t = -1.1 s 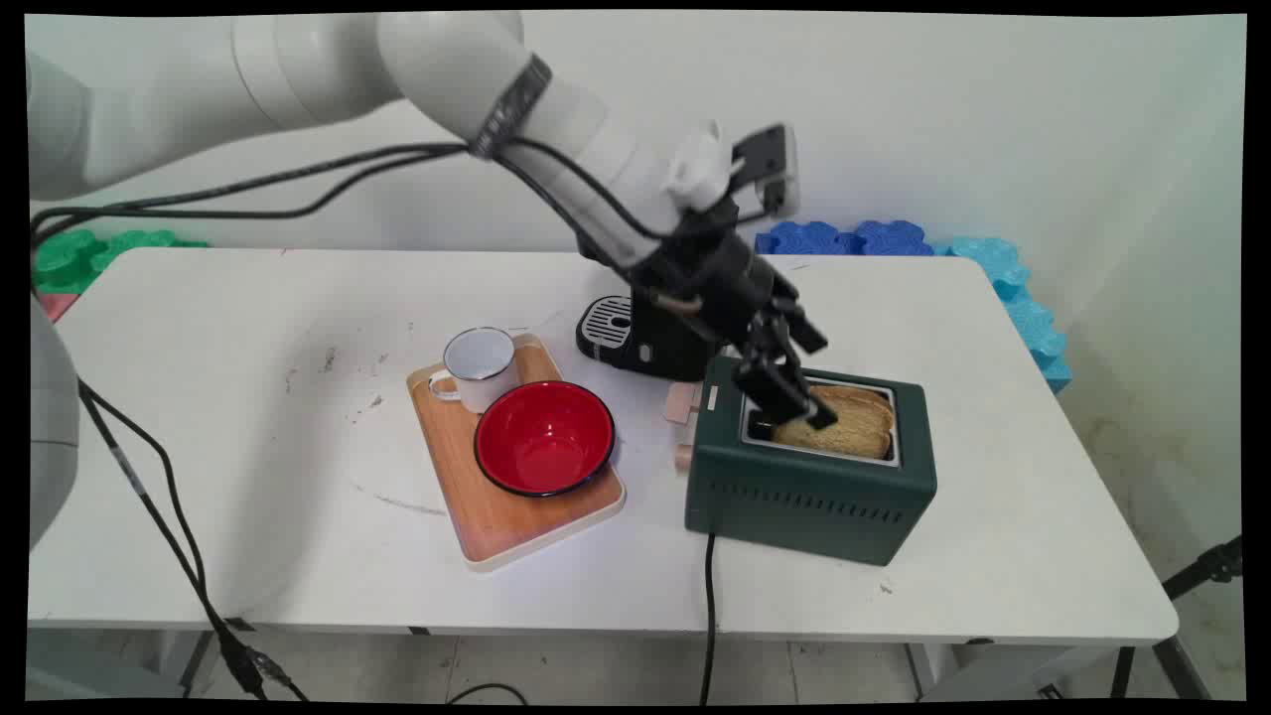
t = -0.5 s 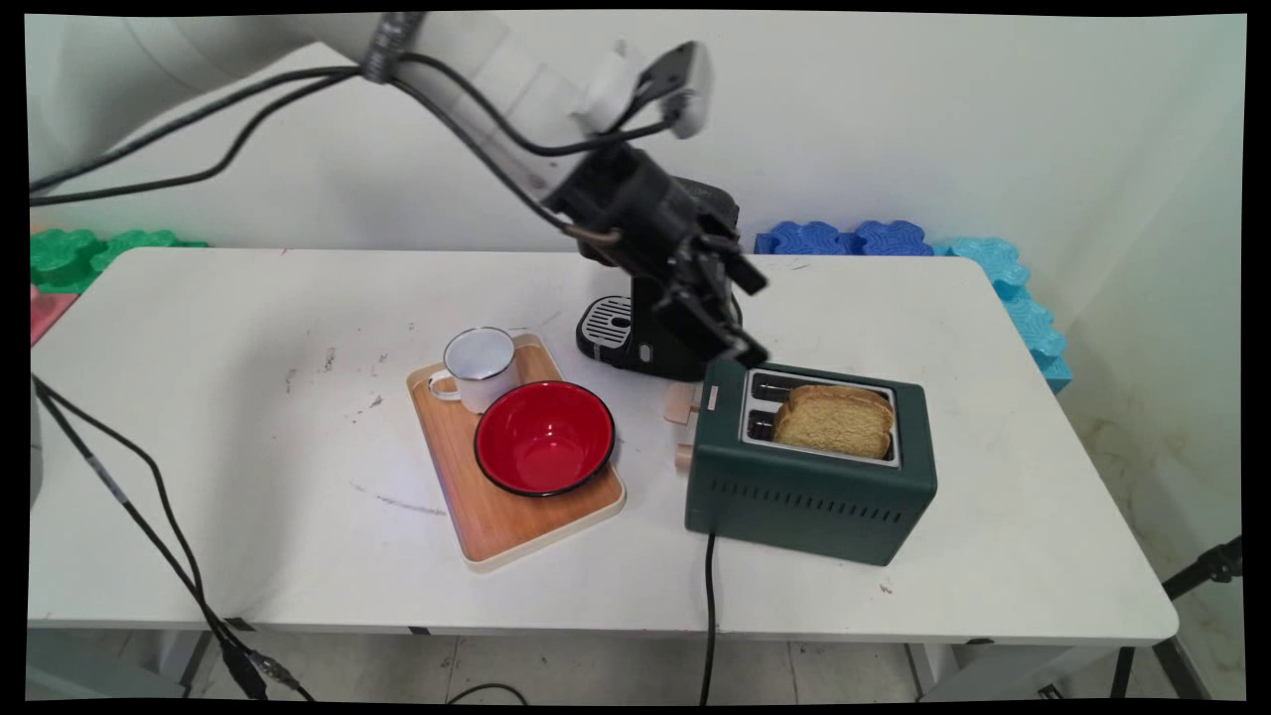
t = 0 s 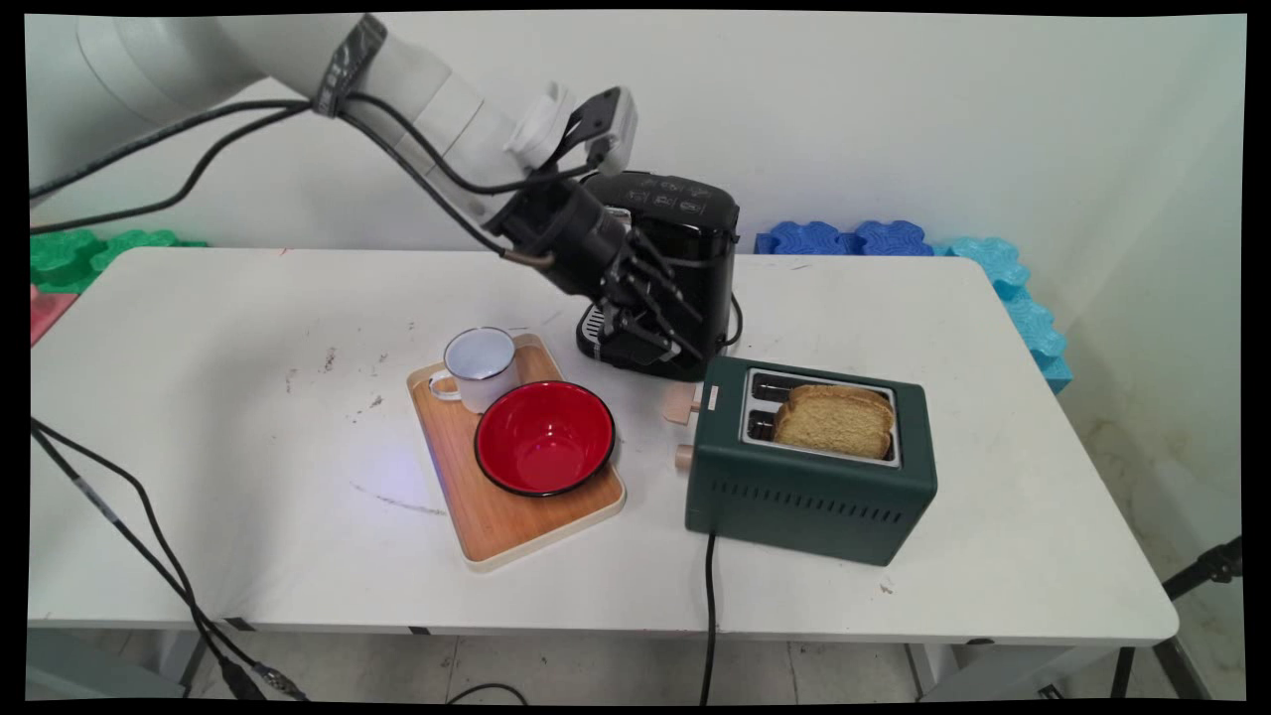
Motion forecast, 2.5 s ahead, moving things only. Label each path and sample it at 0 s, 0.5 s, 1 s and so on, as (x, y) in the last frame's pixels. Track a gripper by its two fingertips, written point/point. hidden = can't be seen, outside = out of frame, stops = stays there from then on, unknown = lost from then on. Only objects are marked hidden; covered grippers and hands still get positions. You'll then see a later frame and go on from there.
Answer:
beige toaster lever: (679, 403) (679, 405) (679, 408) (678, 418) (678, 428) (677, 435)
black robot gripper: (701, 357)/(701, 322) (687, 381)/(691, 360) (675, 403)/(683, 395) (673, 415)/(681, 407) (671, 427)/(679, 419) (669, 435)/(677, 427)

